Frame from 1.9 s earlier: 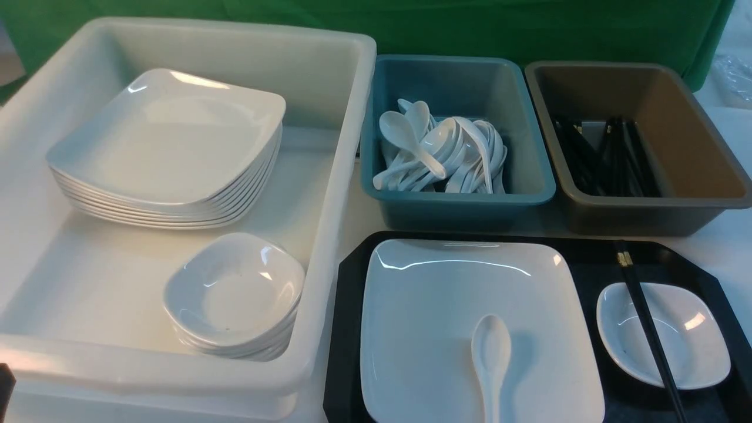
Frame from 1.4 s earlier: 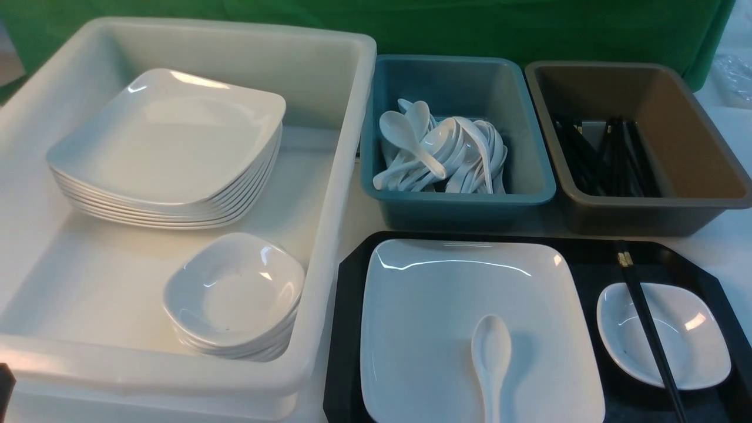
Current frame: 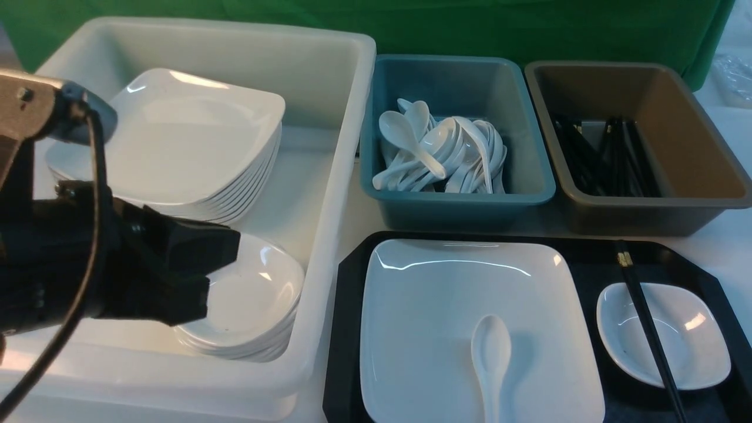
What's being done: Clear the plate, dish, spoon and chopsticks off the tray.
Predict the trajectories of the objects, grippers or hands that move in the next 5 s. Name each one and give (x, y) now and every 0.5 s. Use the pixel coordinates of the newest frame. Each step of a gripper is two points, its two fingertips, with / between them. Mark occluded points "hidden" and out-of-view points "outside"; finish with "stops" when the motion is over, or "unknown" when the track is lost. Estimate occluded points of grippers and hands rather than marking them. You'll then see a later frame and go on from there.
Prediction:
black chopsticks: (652, 334) (652, 334) (652, 334) (656, 333) (664, 333) (657, 243) (635, 129) (631, 160) stops
small white dish: (663, 336) (663, 336) (663, 336) (663, 336) (663, 336) (663, 336) (663, 336) (663, 336) (663, 336) (662, 333) (650, 303)
robot's left gripper: (228, 242)/(230, 243) (239, 238)/(241, 239) (240, 248)/(242, 250) (240, 253)/(242, 255) (240, 253)/(242, 256) (223, 173)/(225, 175) (222, 141)/(224, 143) (216, 172)/(218, 175) (212, 188)/(214, 191) (216, 186)/(218, 189) (224, 204)/(226, 207)
robot's right gripper: outside outside (670, 317)/(705, 315) (636, 330)/(671, 329) (640, 341)/(653, 340) (628, 302)/(638, 299) (613, 63)/(622, 64) (607, 74)/(643, 76) (644, 339)/(673, 314) (623, 384)/(650, 348) (625, 361)/(635, 348)

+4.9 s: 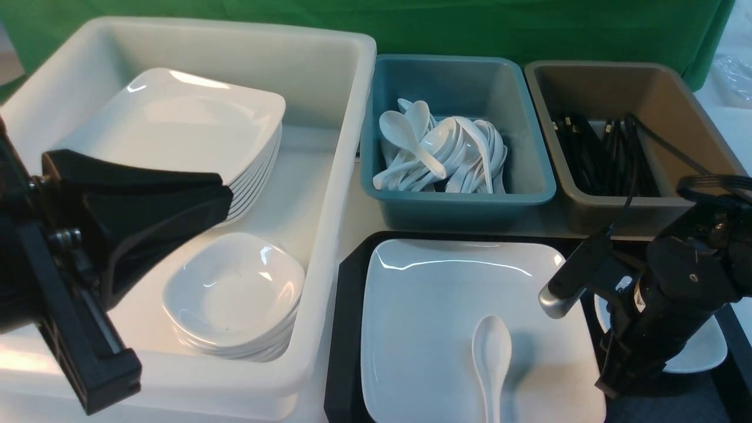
small white dish: (659, 322) (616, 228) (206, 190) (226, 258) (231, 275) (232, 279) stops
white soup spoon: (491, 369) (491, 369) (491, 369) (491, 369) (491, 369) (491, 369) (491, 369) (491, 369) (475, 380) (460, 237) (445, 55)
robot's left gripper: (221, 197)/(223, 200) (208, 189)/(211, 192) outside outside outside (123, 284)/(125, 286) (387, 357)/(387, 357) (491, 408)/outside (464, 377)/(496, 397) (487, 322)/(504, 335) (451, 53)/(468, 63)
robot's right gripper: (621, 369)/(634, 352) (599, 260)/(605, 256) (189, 237)/(193, 228) (194, 299)/(204, 278) (259, 275)/(287, 221) (607, 282)/(624, 266) outside outside outside outside outside

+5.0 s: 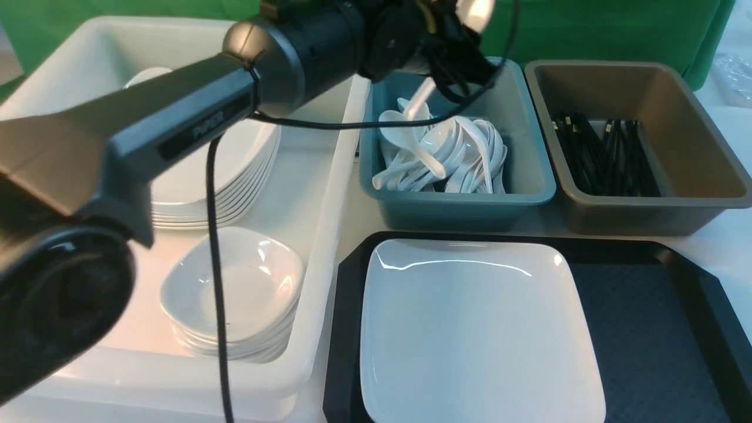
white soup spoon: (445, 55) (436, 126) stops
white square plate: (479, 336) (479, 336) (479, 336) (479, 336) (479, 336) (480, 334) (487, 336) (519, 353) (511, 244) (234, 111) (173, 116)
robot's left gripper: (451, 53)/(468, 63) (431, 48)/(470, 72) (405, 378)/(405, 387) (404, 396)/outside (394, 401)/outside (405, 392)/outside (421, 418)/outside (461, 421)/outside (472, 299)/(472, 304) (210, 117)/(211, 120) (175, 166)/(175, 169)

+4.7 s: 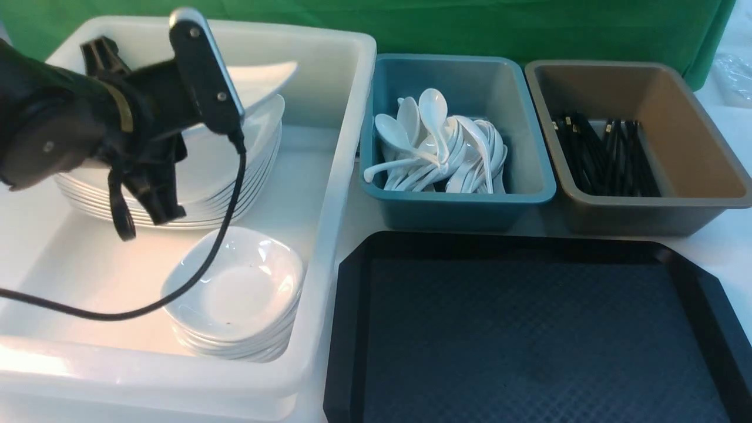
white square plate: (172, 100) (174, 126) (174, 131) (168, 130) stops
robot's left gripper: (177, 138)/(178, 141) (189, 171)/(190, 173) (188, 155)/(207, 195) (189, 85)/(231, 116) (9, 173)/(9, 173) (69, 290)/(69, 290) (117, 362)/(118, 363) (121, 372)/(122, 373) (123, 374)/(124, 374) (123, 374)/(124, 374) (42, 331)/(43, 332)

